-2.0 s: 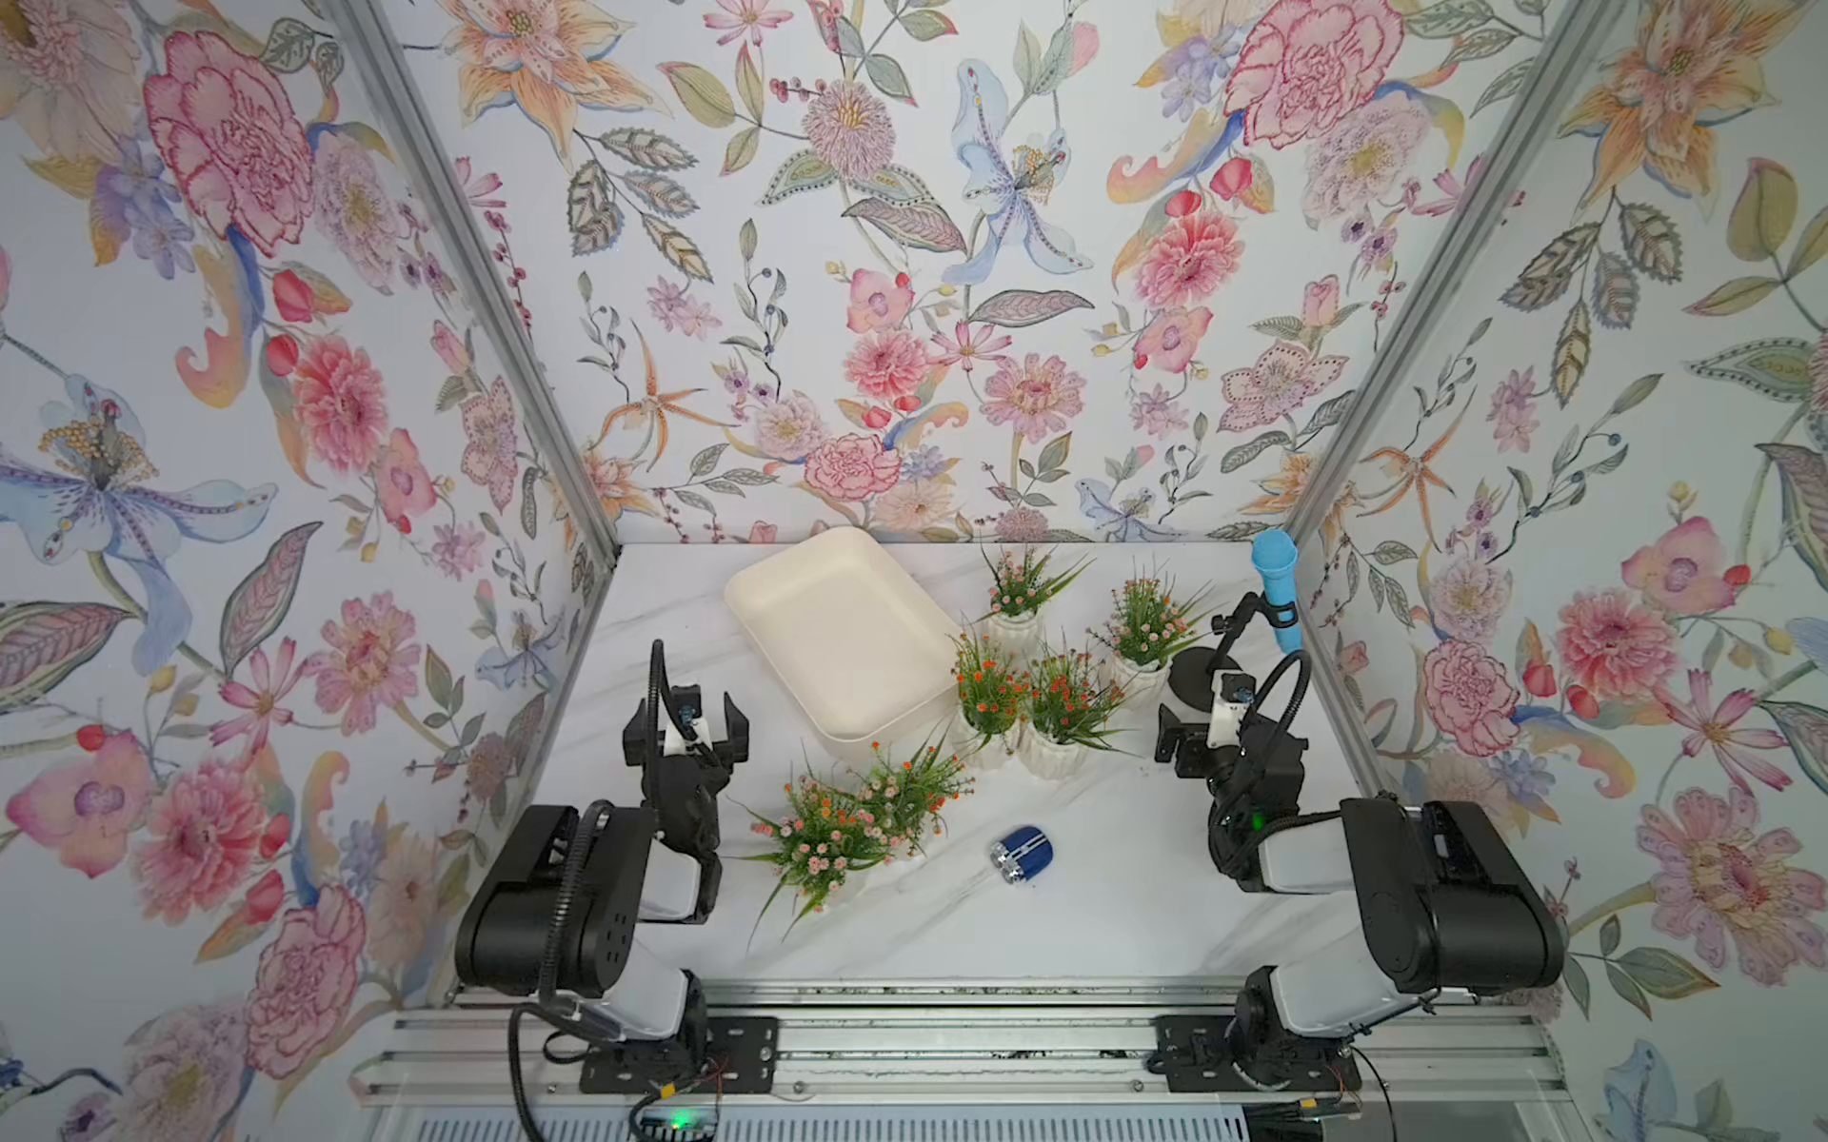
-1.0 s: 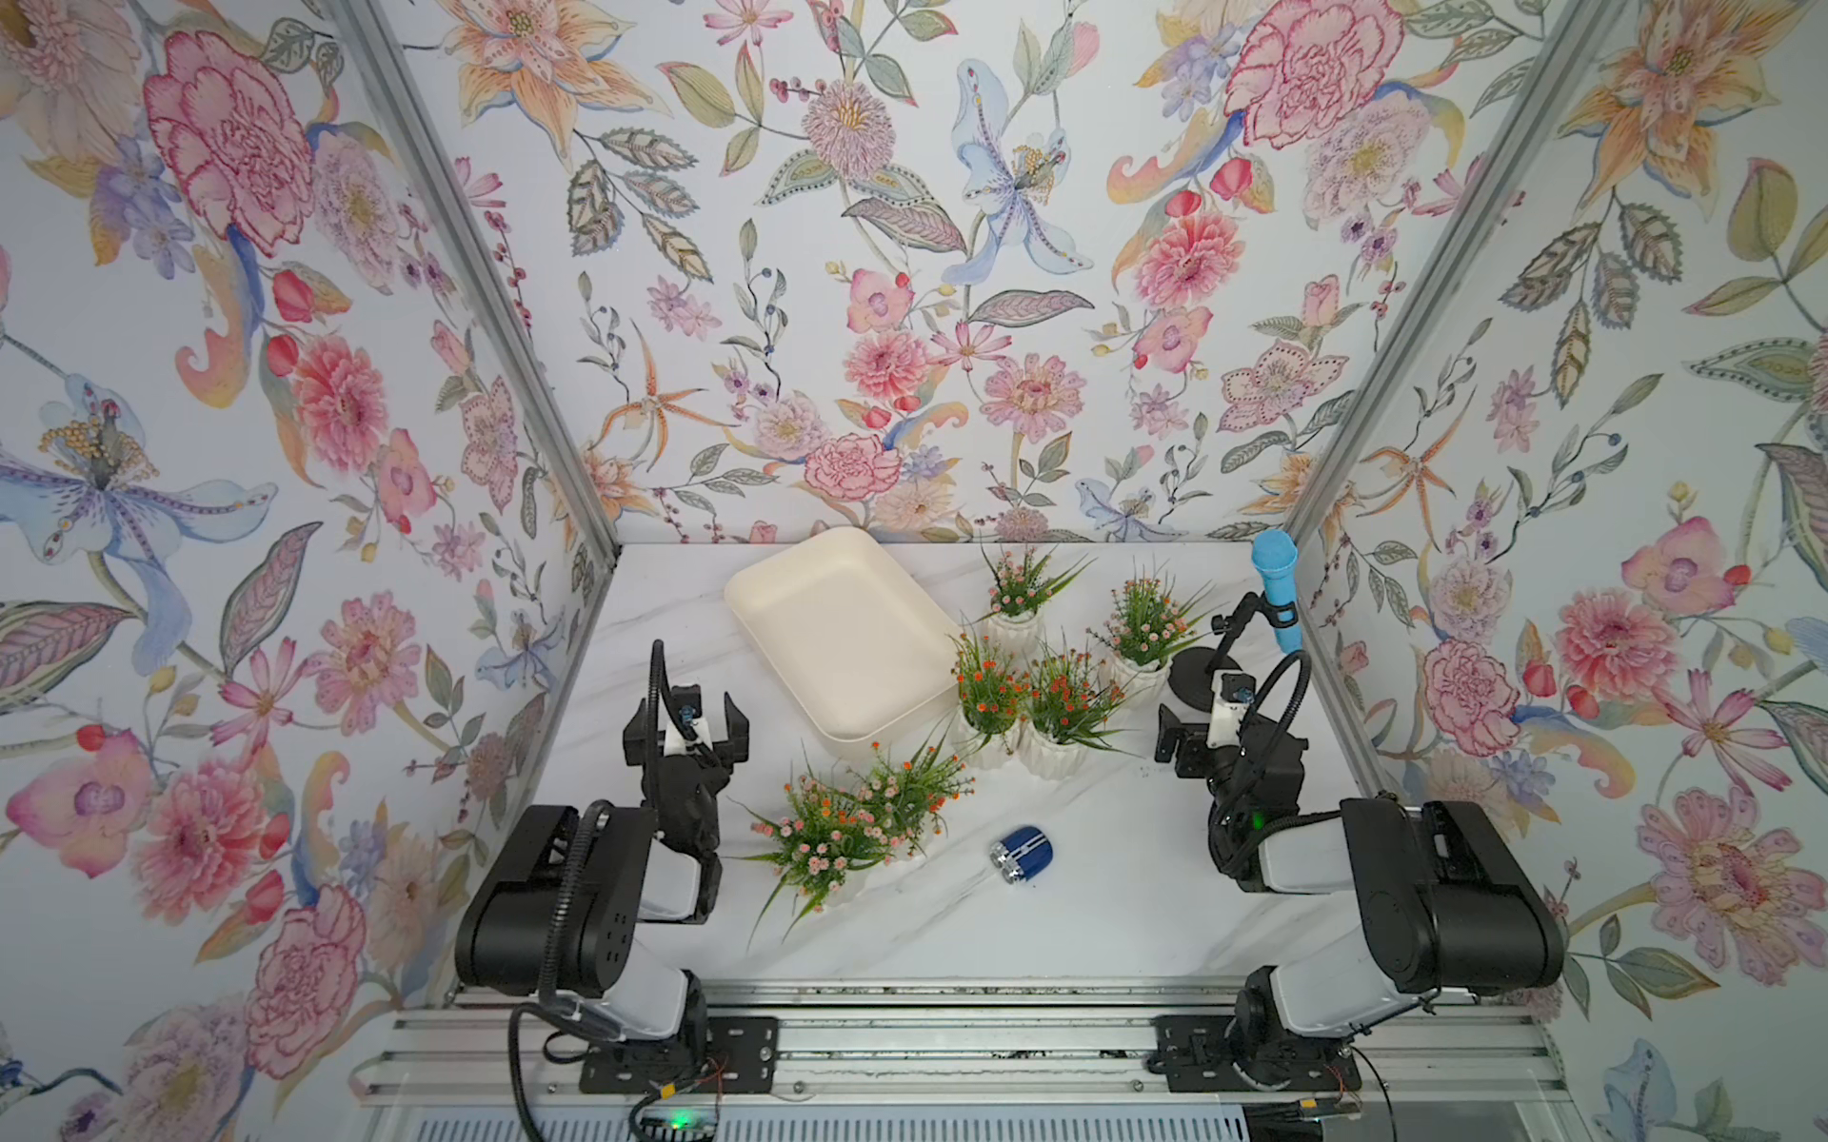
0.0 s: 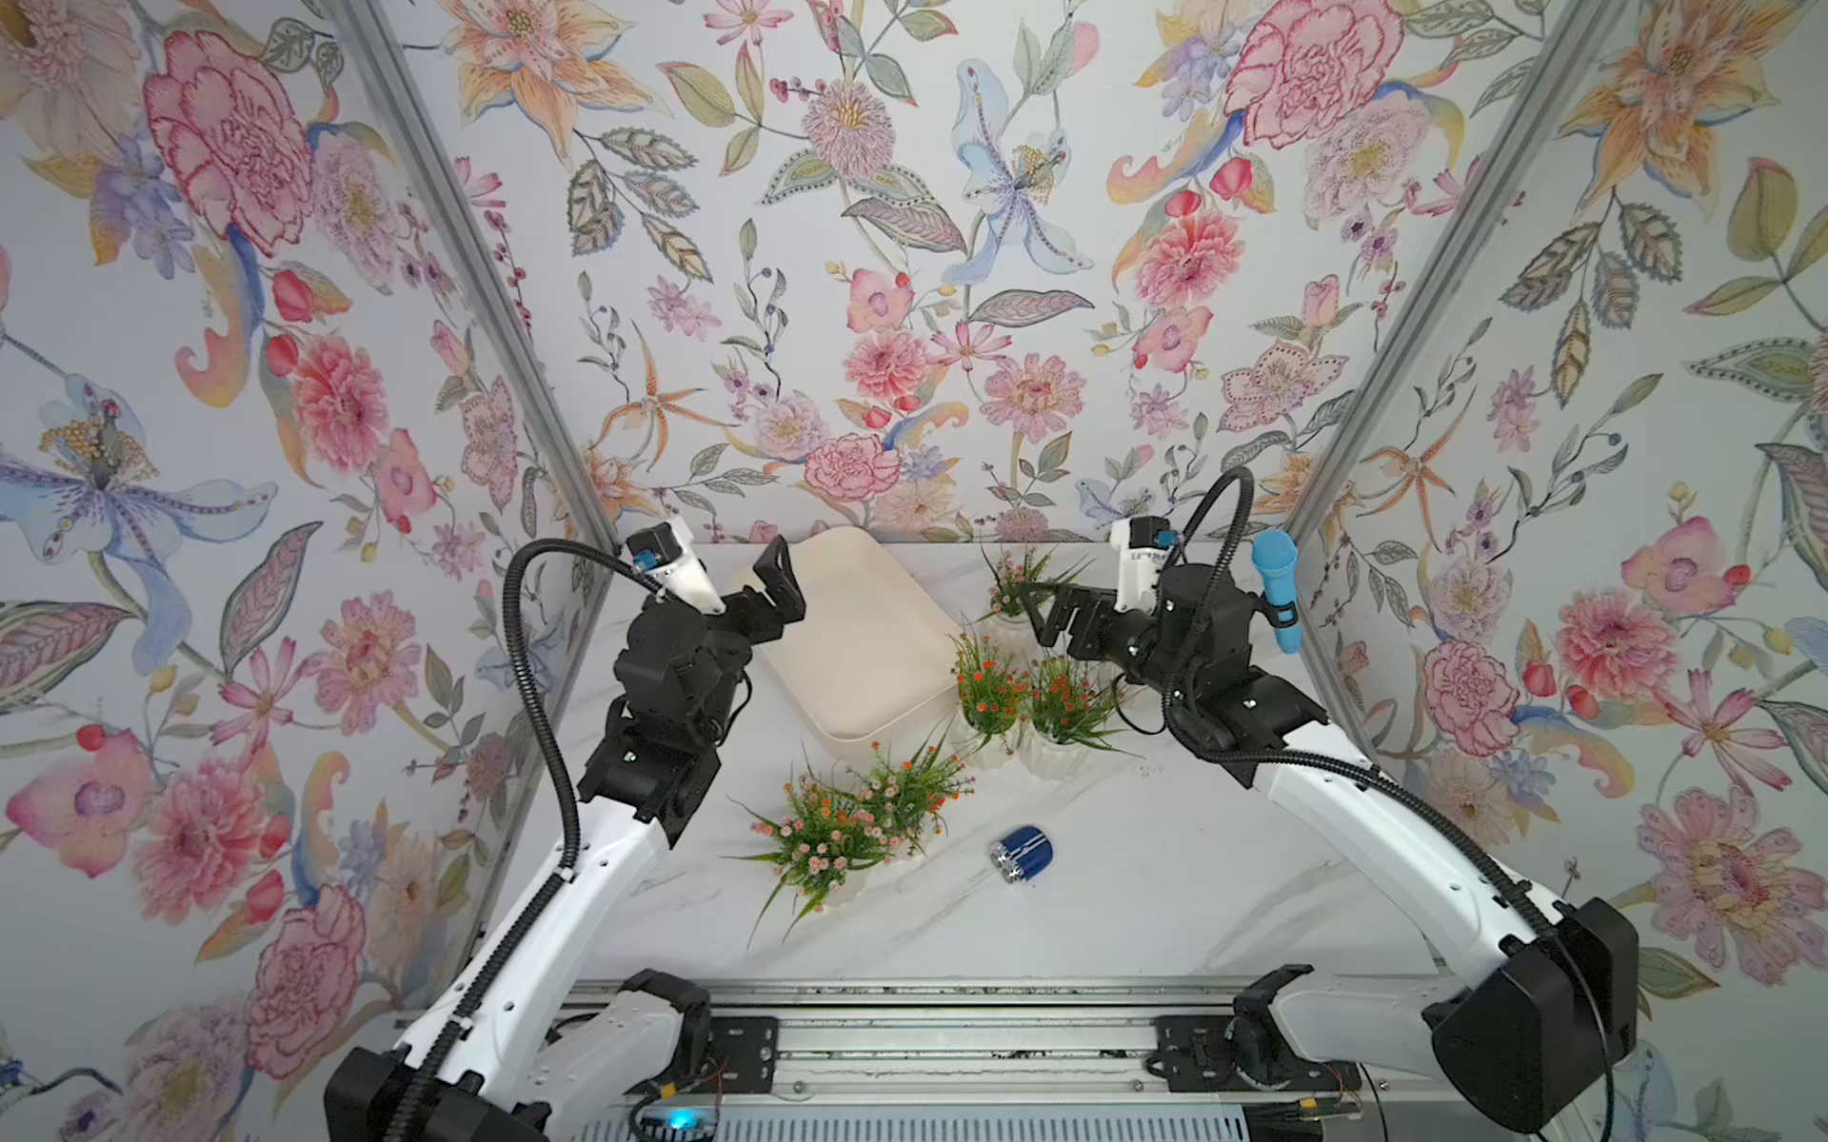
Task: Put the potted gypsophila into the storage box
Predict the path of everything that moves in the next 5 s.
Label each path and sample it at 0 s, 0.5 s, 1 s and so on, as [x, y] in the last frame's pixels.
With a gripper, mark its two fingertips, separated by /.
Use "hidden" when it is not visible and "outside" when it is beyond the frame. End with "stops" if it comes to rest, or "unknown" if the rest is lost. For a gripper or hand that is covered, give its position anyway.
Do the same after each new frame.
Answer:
robot's left gripper: [708, 565]/[785, 543] [812, 619]/[876, 609] [718, 591]/[795, 573] [617, 786]/[692, 742] [653, 877]/[718, 838] [706, 880]/[758, 851] [749, 859]/[797, 835] [761, 869]/[804, 849] [780, 864]/[811, 850] [777, 852]/[793, 846] [778, 847]/[786, 845]
robot's right gripper: [1022, 588]/[1081, 595] [957, 606]/[1008, 611] [932, 594]/[998, 591] [916, 627]/[980, 610] [904, 698]/[965, 664] [929, 736]/[992, 697] [945, 731]/[1012, 697] [906, 785]/[967, 733] [880, 846]/[940, 778] stops

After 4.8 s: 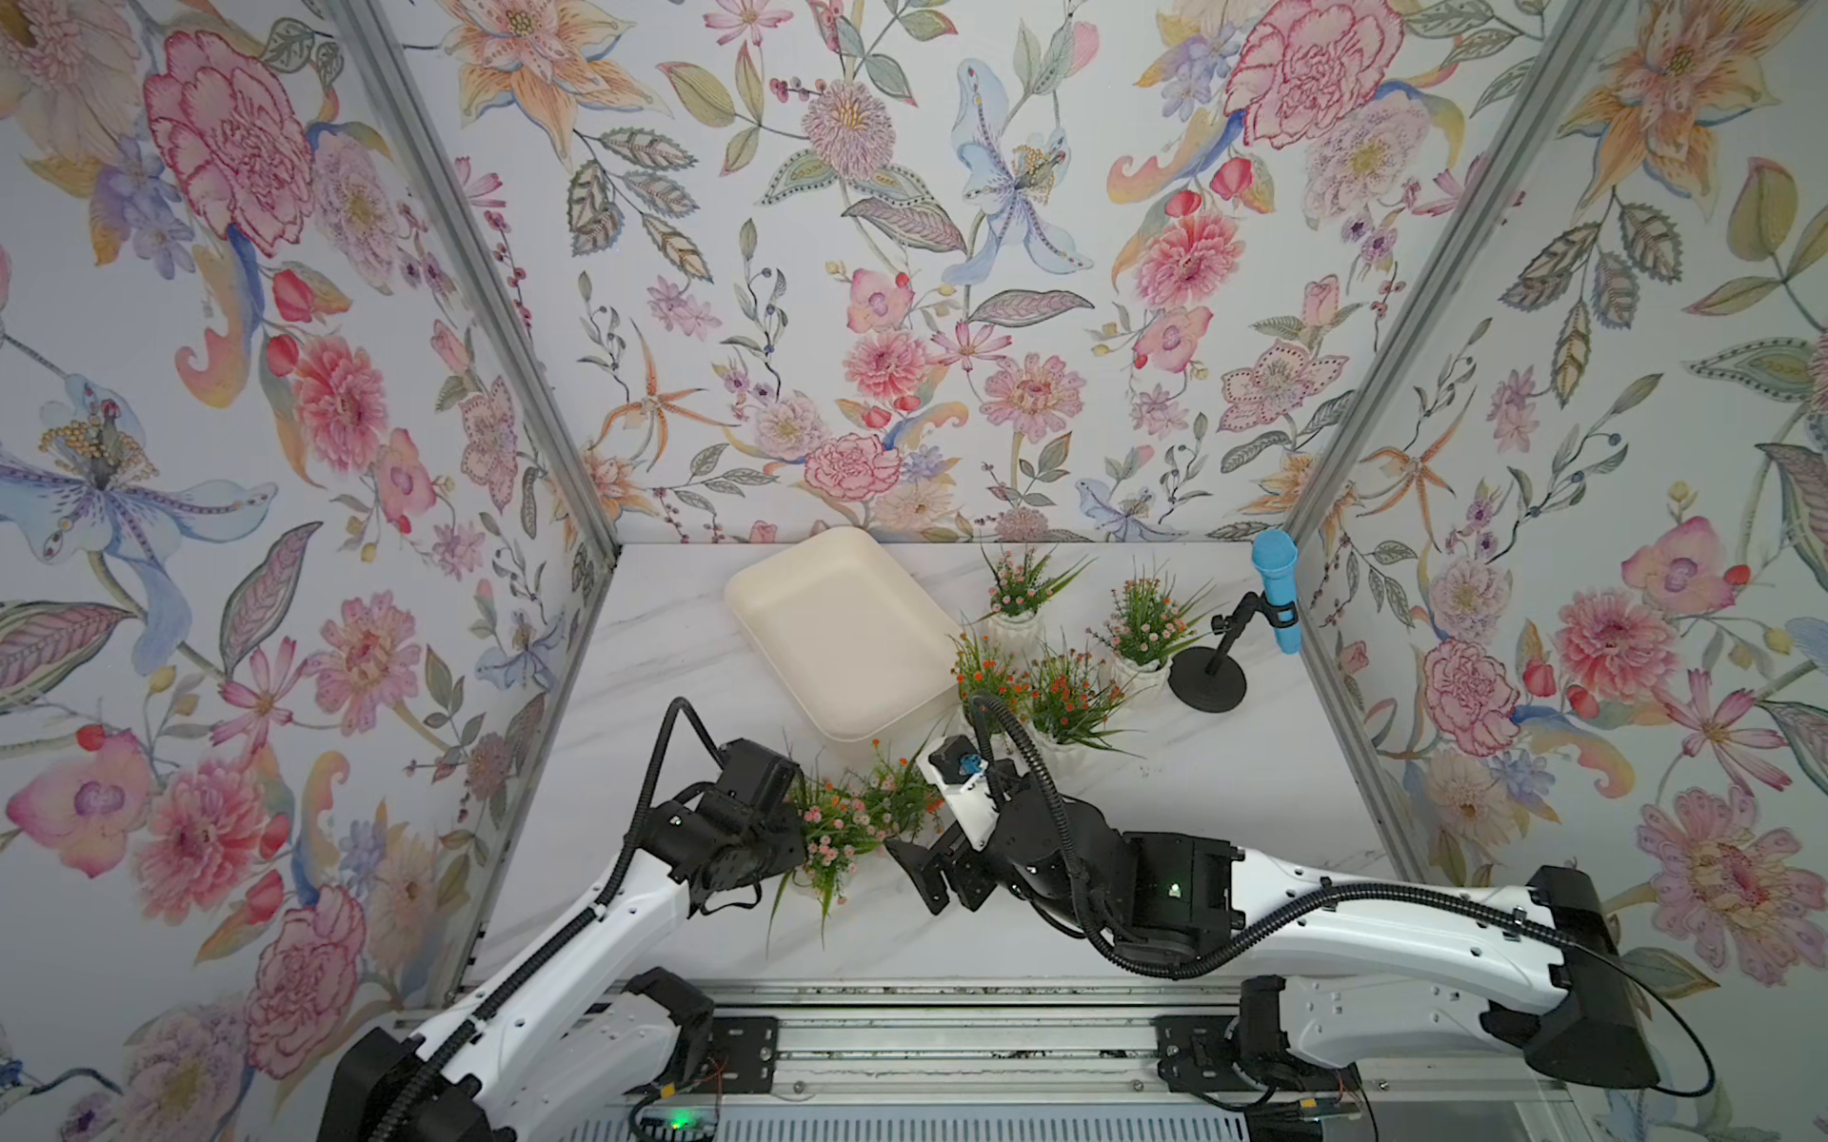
pink-flowered potted gypsophila: [828, 834] [810, 812] [801, 745] [813, 621] [835, 557] [846, 554] stops
robot's left gripper: [779, 848]/[786, 845] [756, 849]/[764, 847] [746, 756]/[755, 754] [766, 607]/[773, 605] [797, 554]/[803, 551] [809, 568]/[814, 565] [805, 556]/[827, 543] [772, 539]/[804, 524] [733, 658]/[778, 641] [745, 813]/[792, 796] [830, 841]/[870, 826]
robot's right gripper: [888, 843]/[951, 777] [888, 843]/[951, 776] [887, 742]/[953, 684] [890, 626]/[956, 584] [885, 595]/[950, 562] [909, 575]/[975, 547] [911, 575]/[978, 549] [934, 604]/[1003, 575] [961, 671]/[1031, 636] [954, 799]/[1022, 749] [973, 853]/[1043, 803]

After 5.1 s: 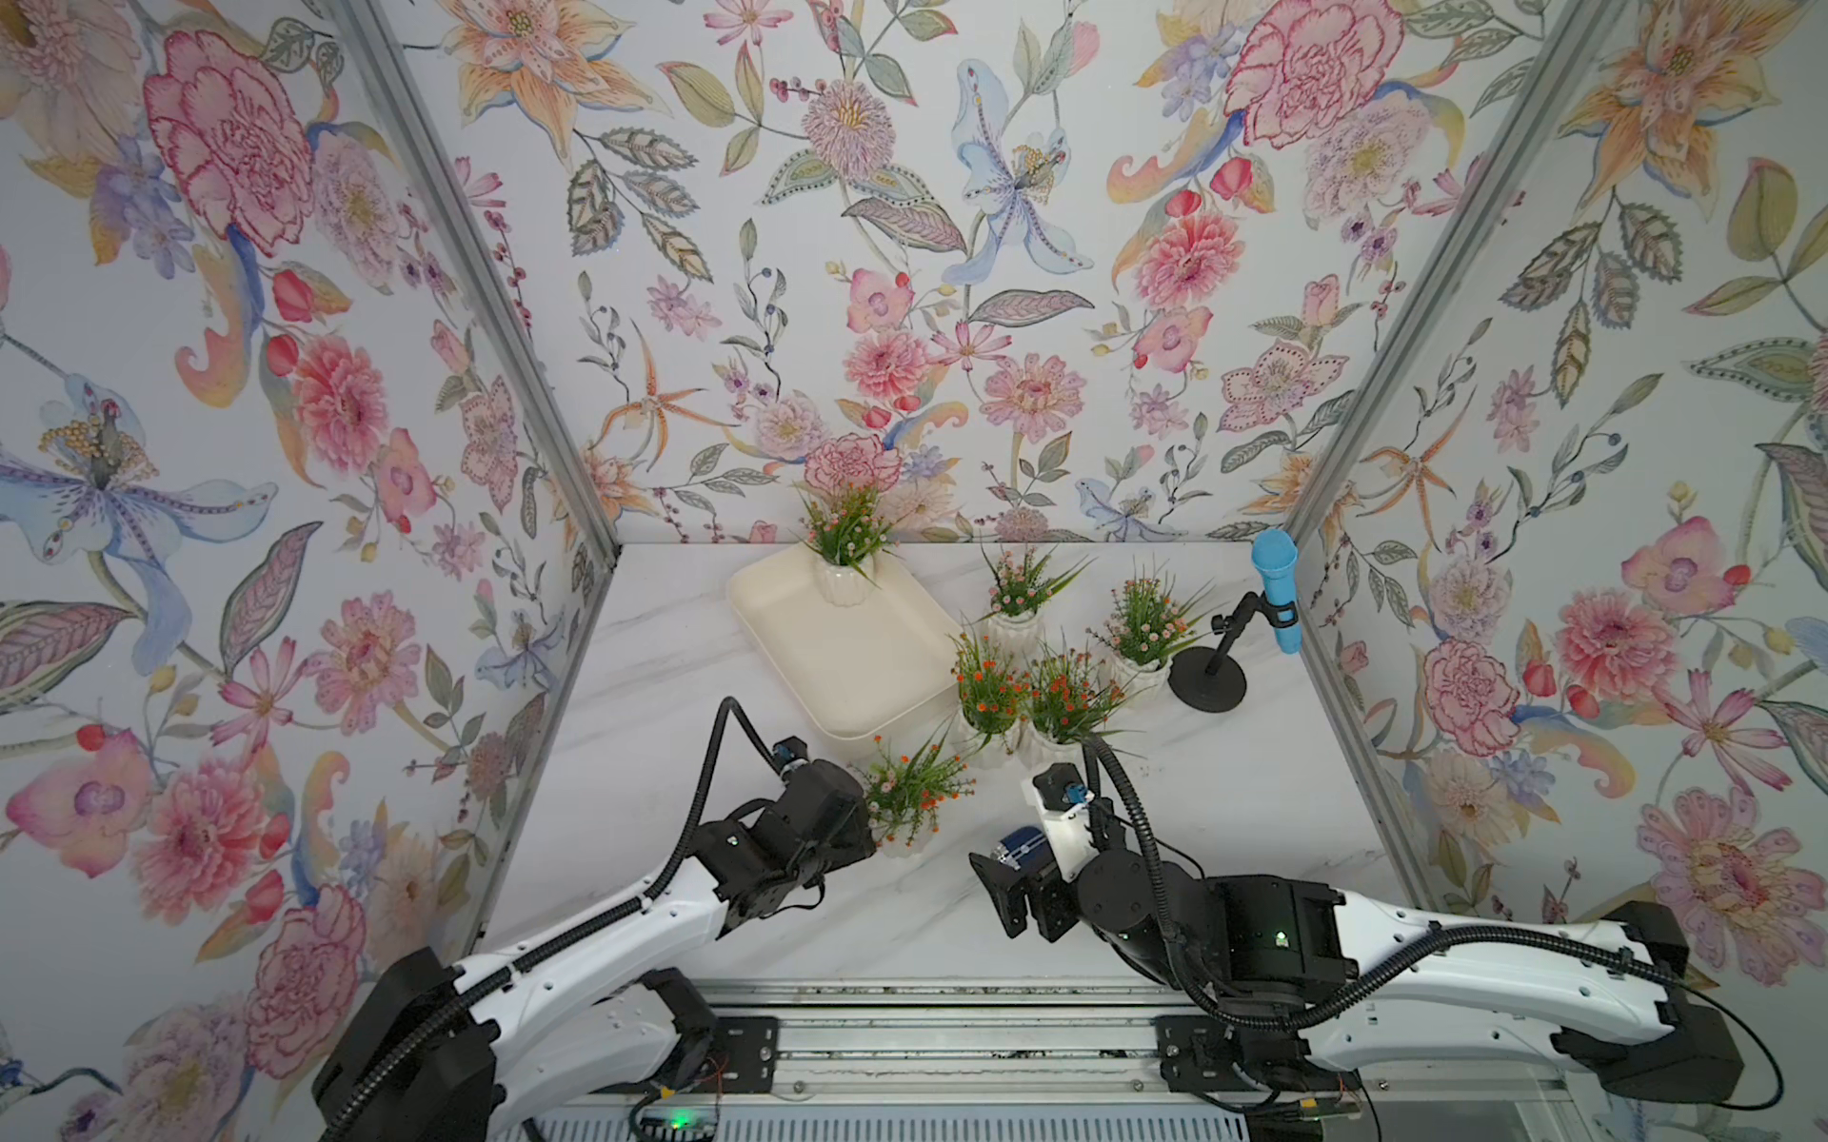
pink and orange potted gypsophila: [908, 797] [911, 791] [914, 788] [917, 790] [914, 791] [902, 786] [868, 693] [828, 618] [804, 585] [793, 580] [791, 577]
robot's left gripper: [830, 836]/[870, 821] [835, 825]/[873, 809] [851, 815]/[880, 804] [869, 802]/[879, 800] [870, 800]/[877, 799] [849, 798]/[857, 797] [826, 709]/[833, 707] [789, 633]/[794, 630] [780, 584]/[785, 581] [761, 584]/[766, 581] [741, 584]/[768, 571]
robot's right gripper: [973, 858]/[1043, 807] [979, 858]/[1052, 810] [977, 858]/[1051, 810] [972, 860]/[1047, 812] [961, 857]/[1035, 806] [964, 805]/[1042, 761] [963, 715]/[1043, 676] [936, 625]/[1009, 593] [904, 599]/[971, 570] [895, 581]/[960, 554] [905, 596]/[970, 569]

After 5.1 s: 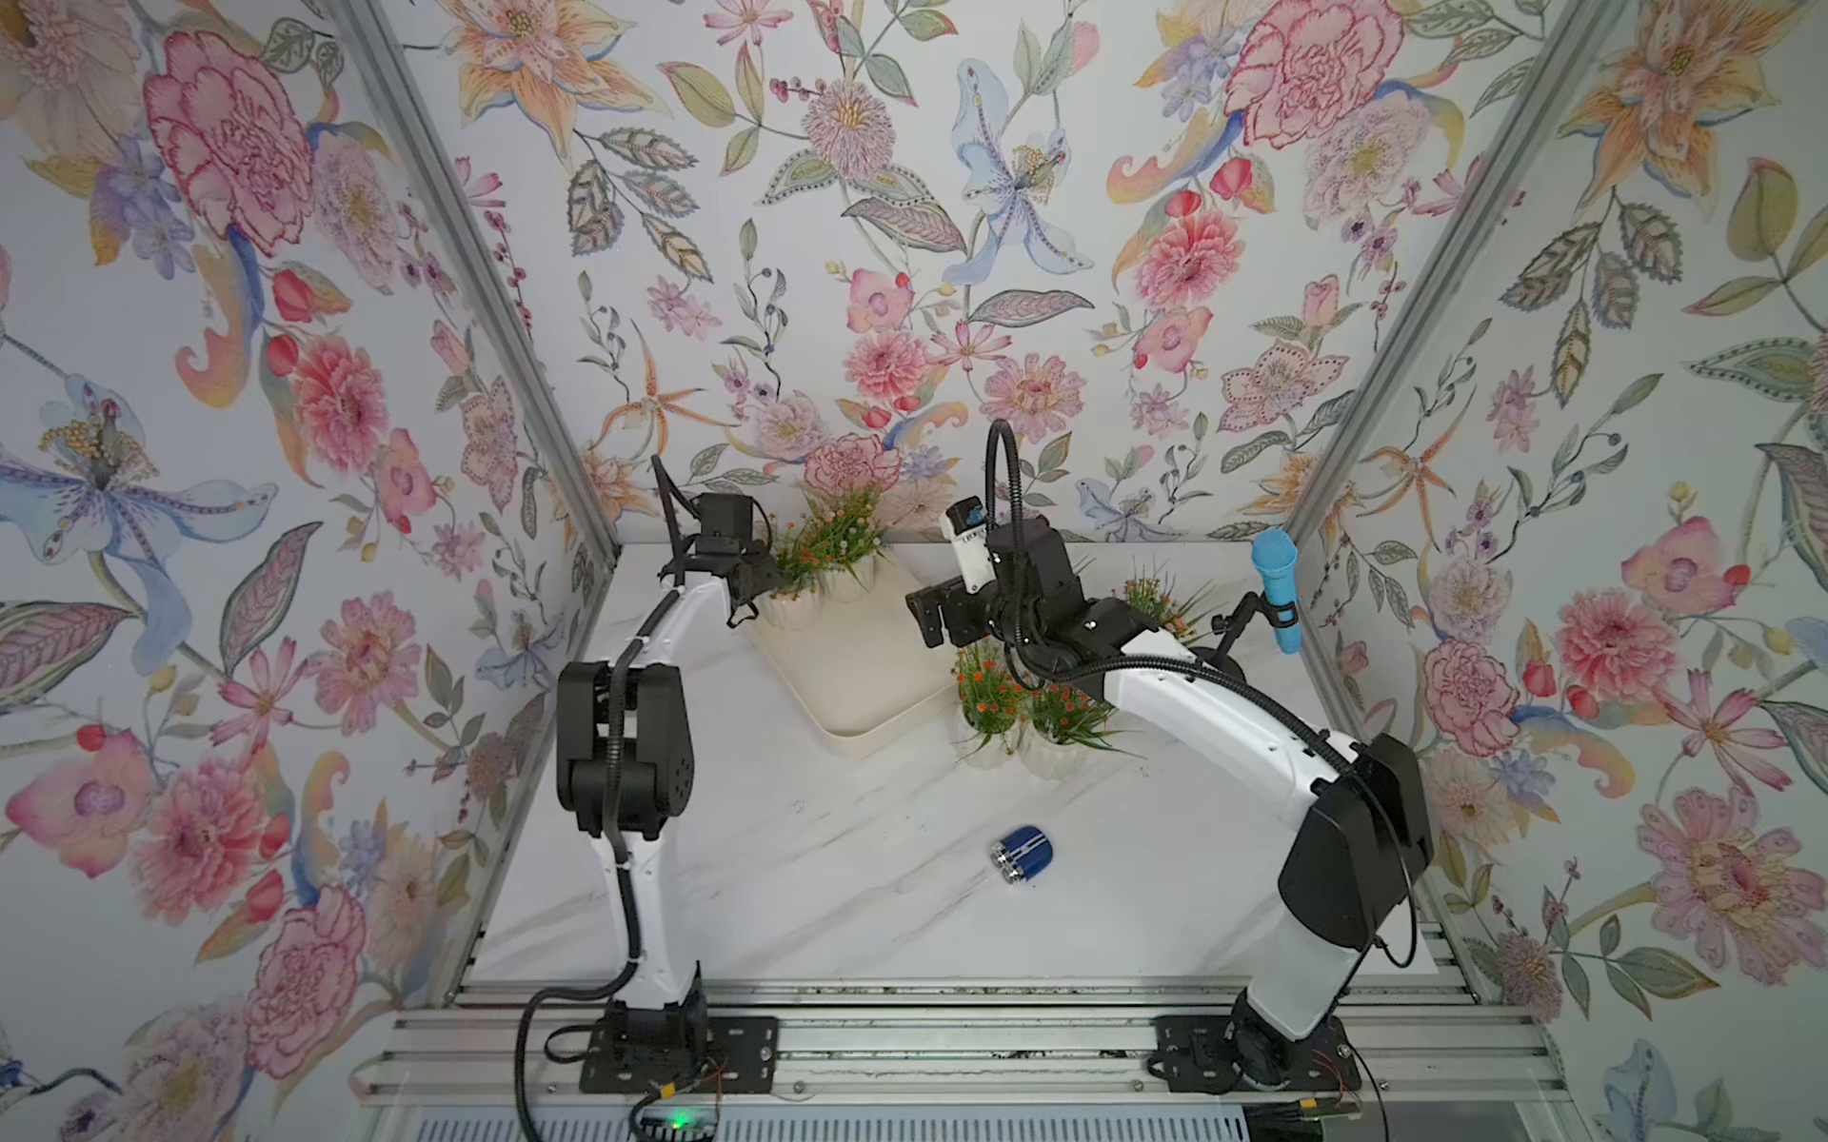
orange-flowered potted gypsophila: [988, 699] [988, 699] [988, 699] [988, 699] [988, 699] [991, 700] [994, 702] [994, 705] [981, 673] [926, 622] [877, 576]
robot's left gripper: [732, 582]/[763, 566] [721, 602]/[761, 582] [818, 690]/[855, 679] [897, 750]/[931, 741] [937, 727]/[970, 721] [950, 721]/[979, 719] [963, 711]/[974, 711] [963, 710]/[970, 710] [948, 686]/[955, 686] [884, 599]/[891, 597] [857, 583]/[863, 581]
robot's right gripper: [907, 600]/[973, 572] [932, 644]/[1001, 611] [1014, 724]/[1089, 697] [1025, 809]/[1101, 777] [1014, 823]/[1093, 792] [1070, 772]/[1154, 754] [1052, 776]/[1137, 756] [1058, 760]/[1145, 742] [1059, 701]/[1147, 685] [1023, 612]/[1104, 601] [970, 550]/[1045, 540]

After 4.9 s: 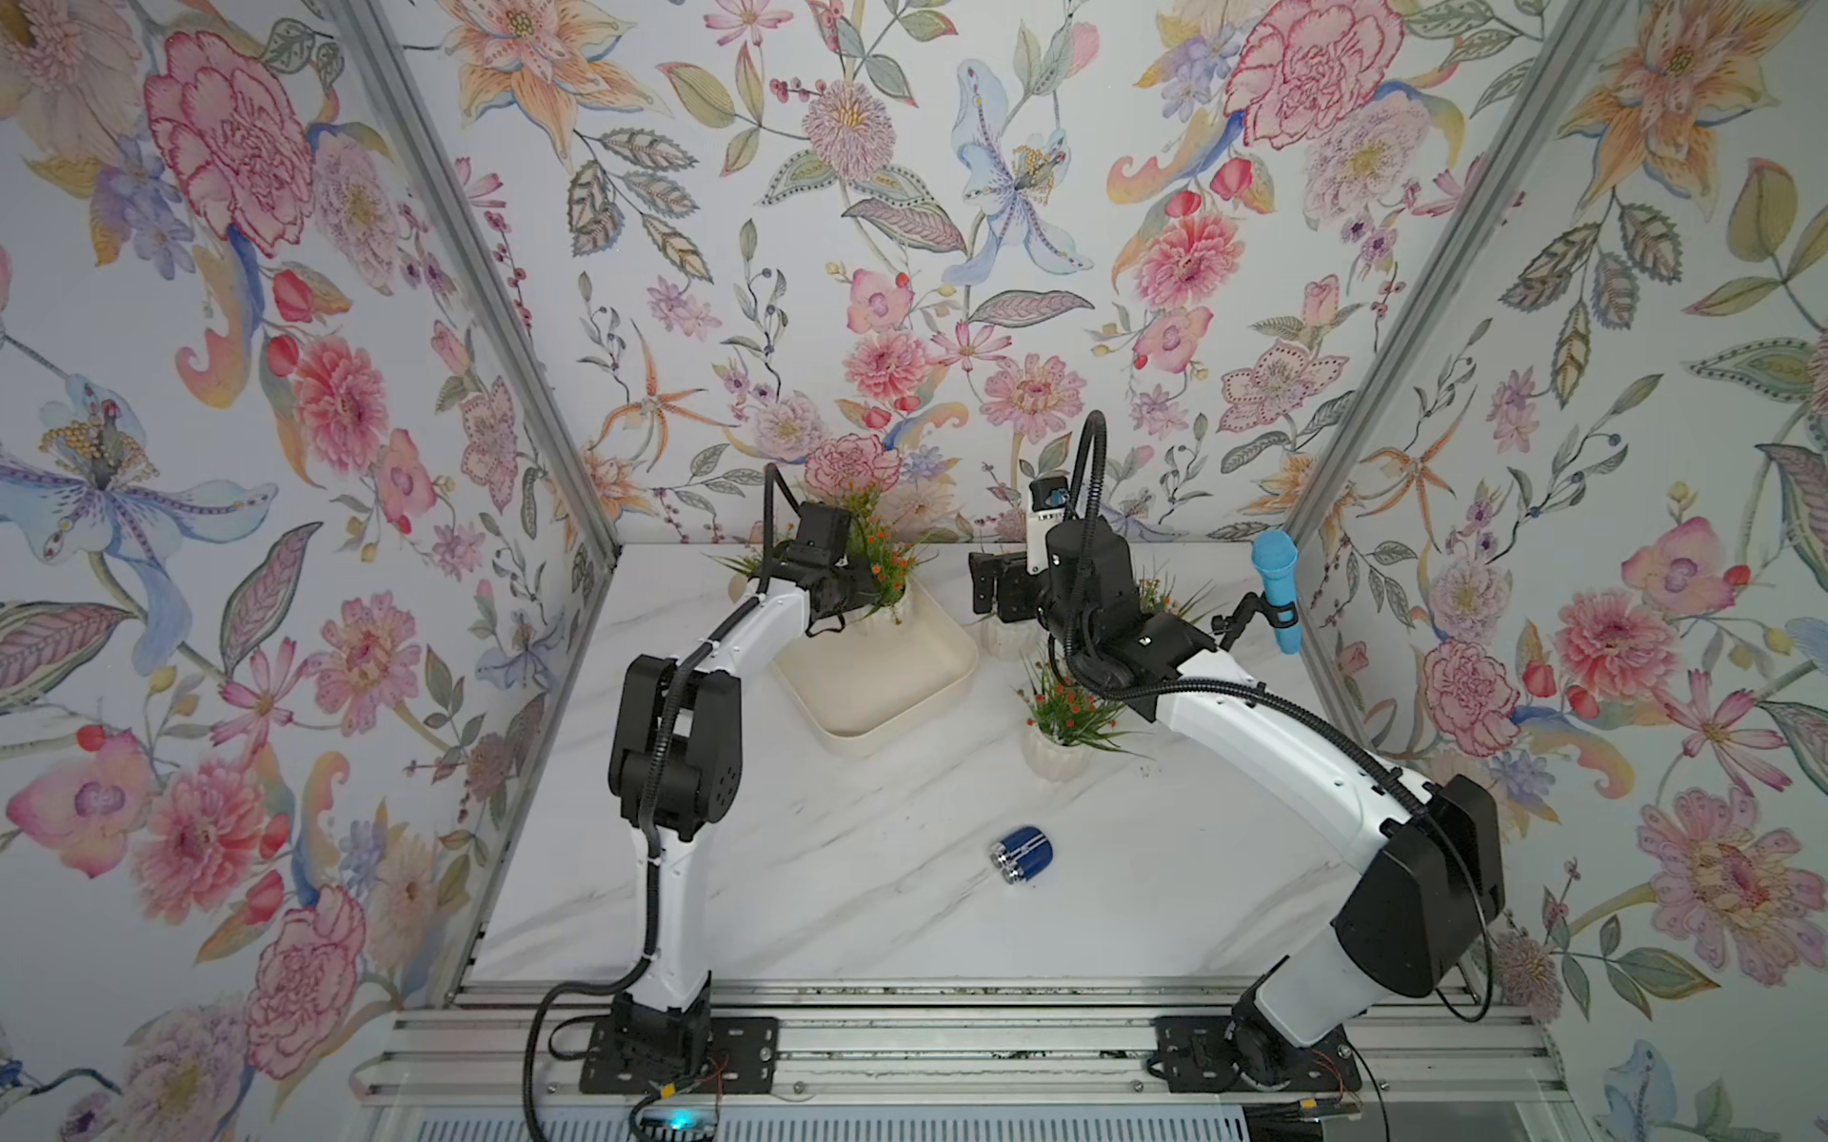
robot's left gripper: [856, 587]/[863, 585] [858, 577]/[864, 575] [856, 584]/[862, 582] [850, 592]/[866, 588] [816, 600]/[855, 588] [785, 586]/[841, 568] [874, 676]/[932, 670] [953, 737]/[1005, 738] [995, 731]/[1041, 731] [1009, 730]/[1047, 731] [1024, 722]/[1043, 725]
robot's right gripper: [973, 556]/[1048, 545] [964, 540]/[1036, 530] [952, 558]/[1021, 547] [968, 579]/[1037, 569] [983, 581]/[1054, 572] [1021, 611]/[1096, 603] [1057, 716]/[1133, 707] [1057, 800]/[1128, 789] [1069, 836]/[1139, 825] [1095, 827]/[1165, 821] [1094, 831]/[1164, 826]

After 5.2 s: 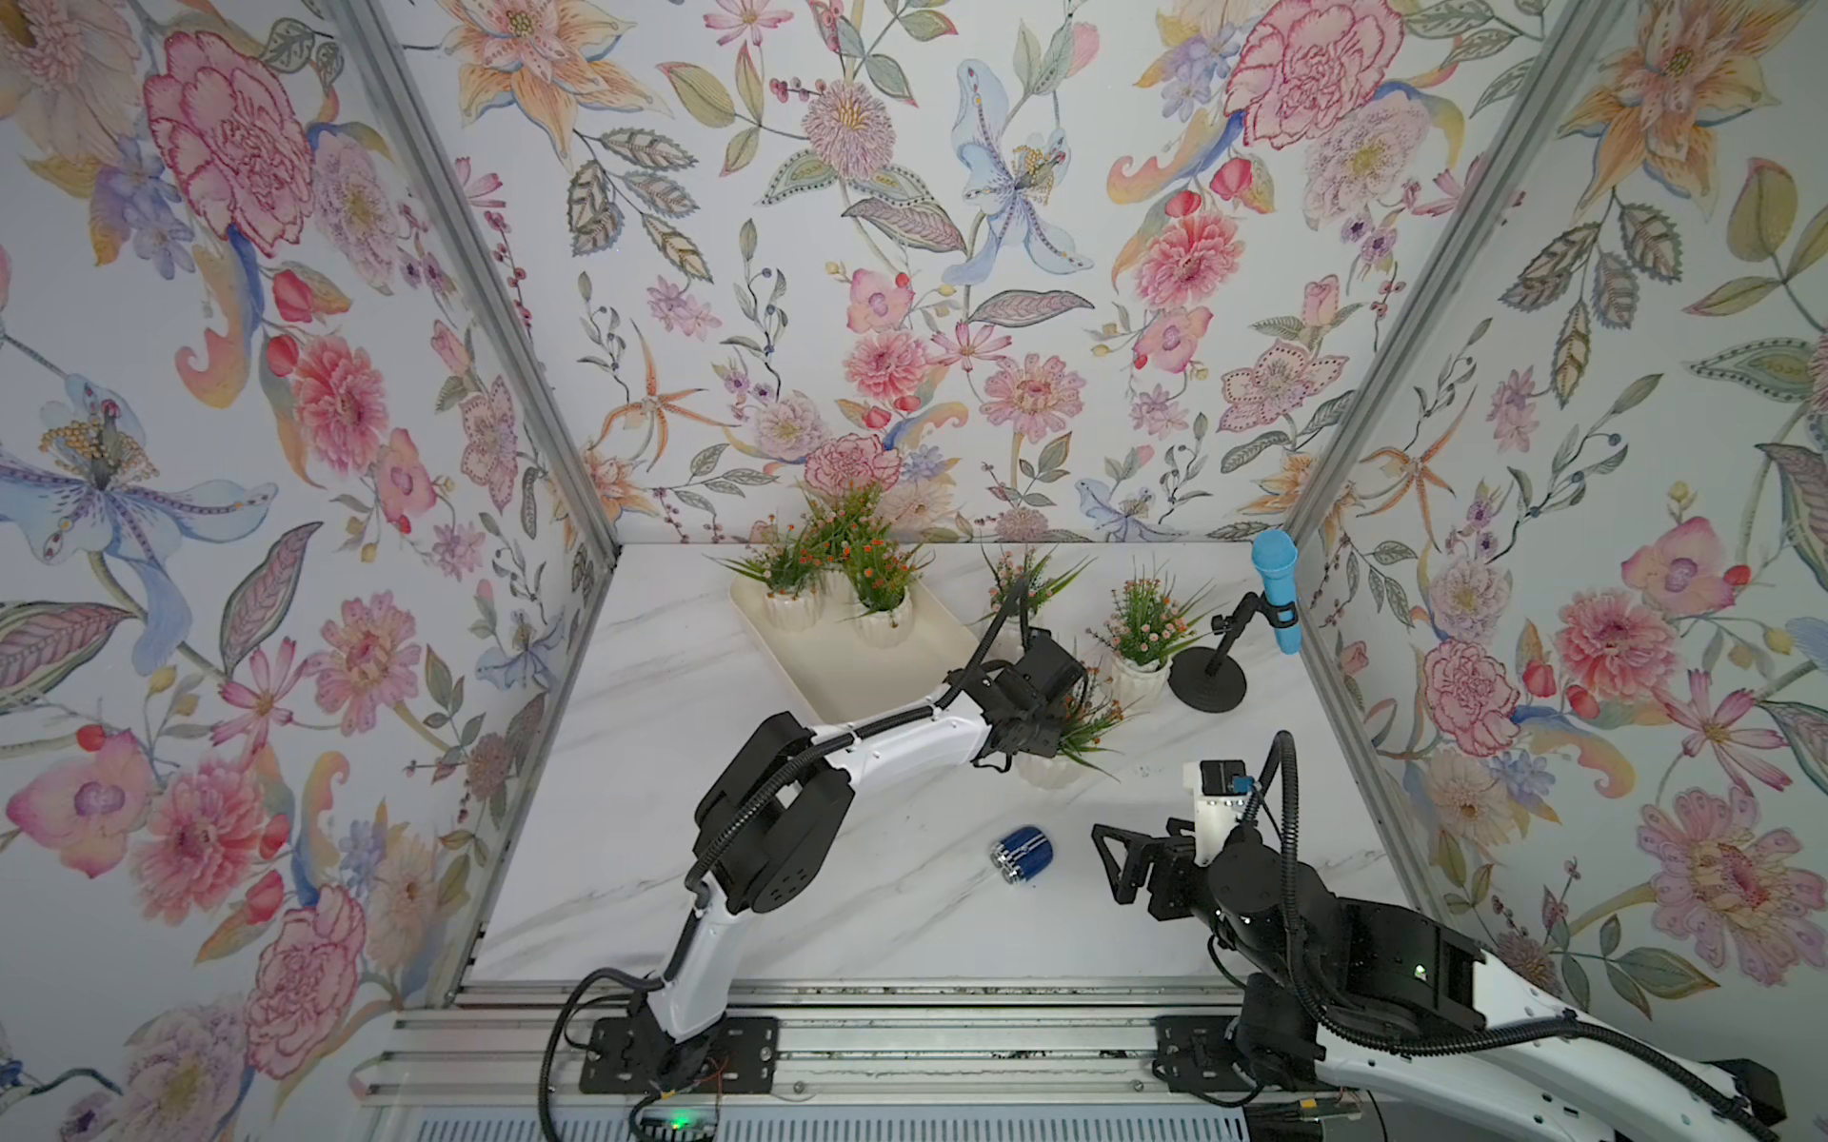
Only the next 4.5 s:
red-flowered potted gypsophila: [1065, 725] [1063, 729] [1060, 731] [1021, 652] [921, 597] [844, 599] stops
robot's left gripper: [1025, 723]/[1036, 726] [1025, 723]/[1033, 725] [1017, 723]/[1024, 724] [985, 654]/[992, 655] [858, 585]/[864, 585] [808, 642]/[814, 641] [805, 635]/[811, 633] [786, 623]/[812, 611] [821, 600]/[859, 586] [939, 674]/[983, 667]
robot's right gripper: [1094, 831]/[1164, 827] [1087, 831]/[1160, 826] [1105, 809]/[1180, 807] [1141, 774]/[1222, 787] [1110, 694]/[1197, 702] [1017, 597]/[1093, 594] [981, 579]/[1053, 571] [1015, 582]/[1091, 573] [1074, 591]/[1156, 580] [1086, 638]/[1165, 632]

